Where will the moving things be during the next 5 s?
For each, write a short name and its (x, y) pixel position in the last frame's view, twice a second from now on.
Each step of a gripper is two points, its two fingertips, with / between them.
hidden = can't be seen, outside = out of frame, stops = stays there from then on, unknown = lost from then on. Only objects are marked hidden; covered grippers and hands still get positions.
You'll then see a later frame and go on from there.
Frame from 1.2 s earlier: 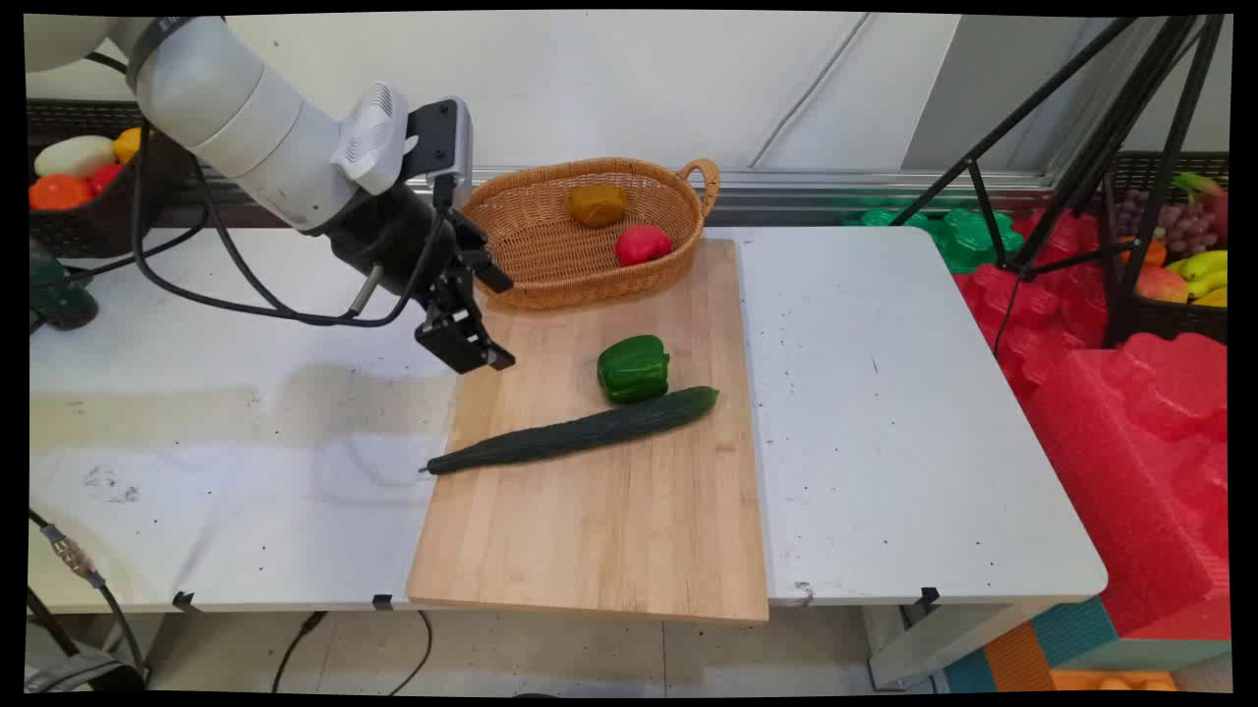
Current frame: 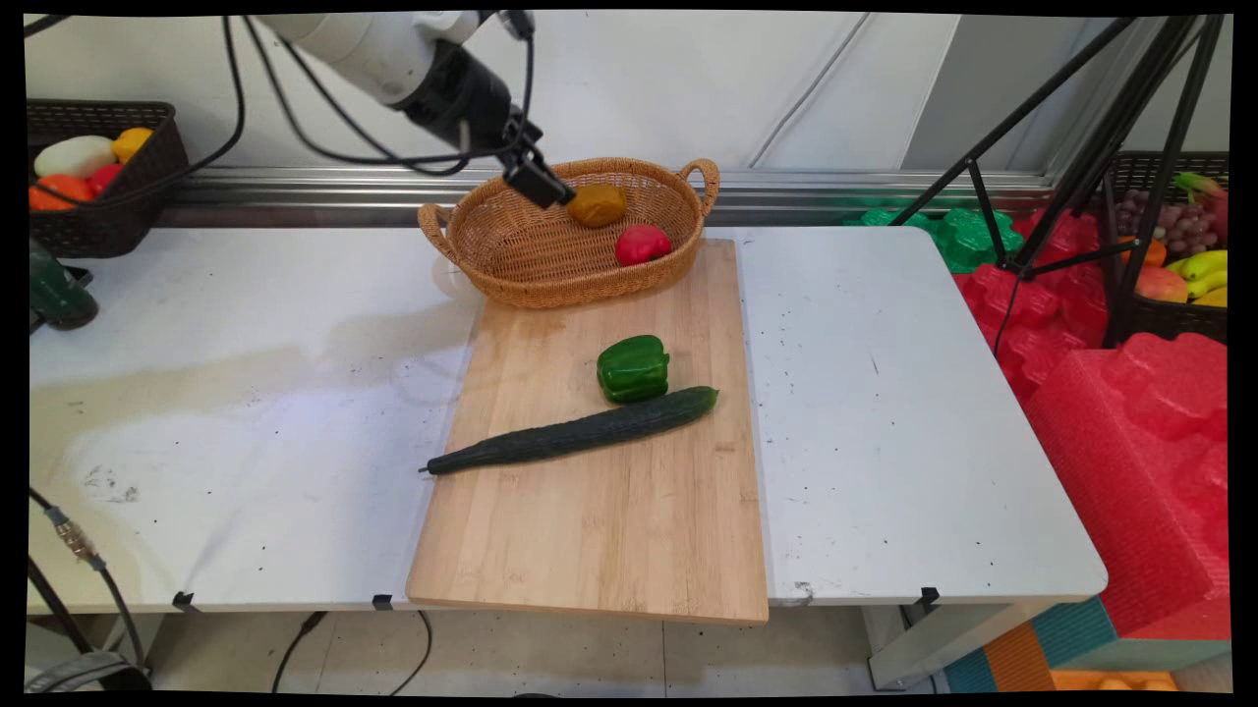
brown kiwi fruit: (598, 204) (598, 204) (598, 204) (598, 204) (598, 204) (597, 204) (596, 194) (586, 211) (577, 228) (567, 248) (557, 310)
black robot gripper: (570, 198)/(550, 165) (577, 172)/(564, 148) (585, 184)/(575, 160) (600, 204)/(590, 181) (607, 212)/(598, 190) (611, 215)/(603, 196) (609, 206)/(601, 187) (598, 228)/(590, 202) (587, 249)/(579, 217) (575, 273)/(568, 236) (567, 332)/(562, 291)

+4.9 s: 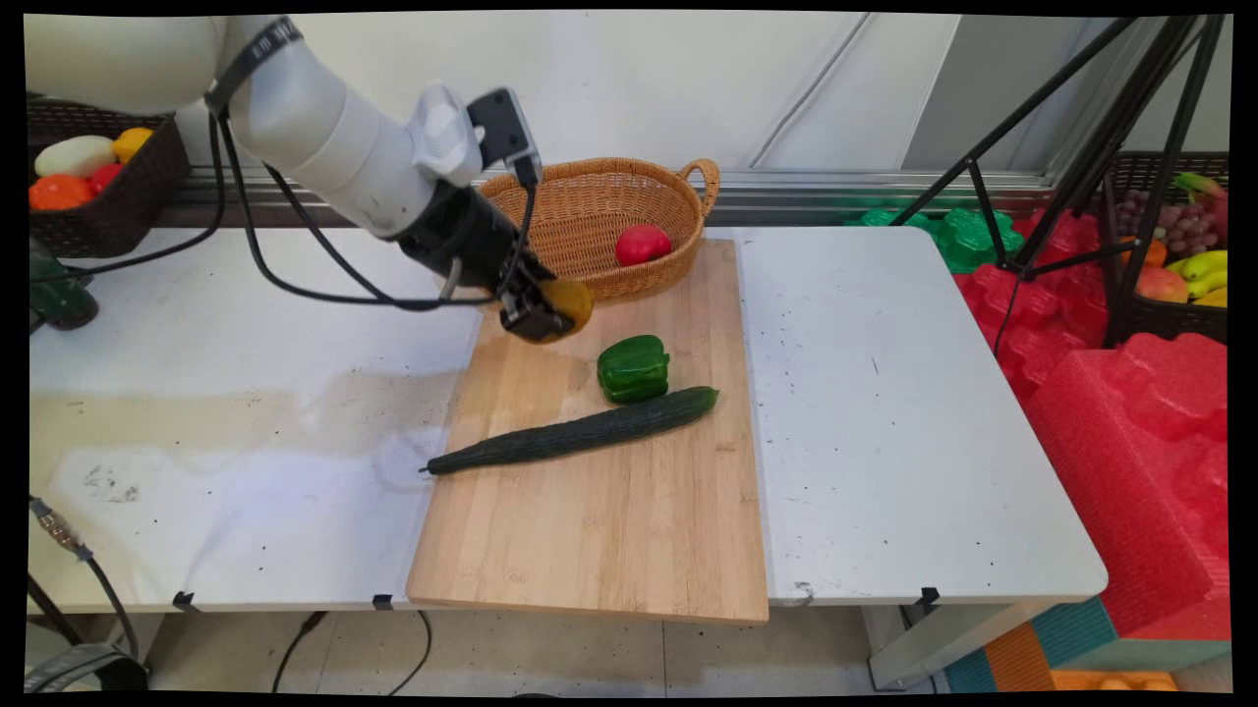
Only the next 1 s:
brown kiwi fruit: (556, 306) (552, 334) (533, 357)
black robot gripper: (566, 328)/(562, 287) (561, 355)/(556, 315) (539, 377)/(539, 340)

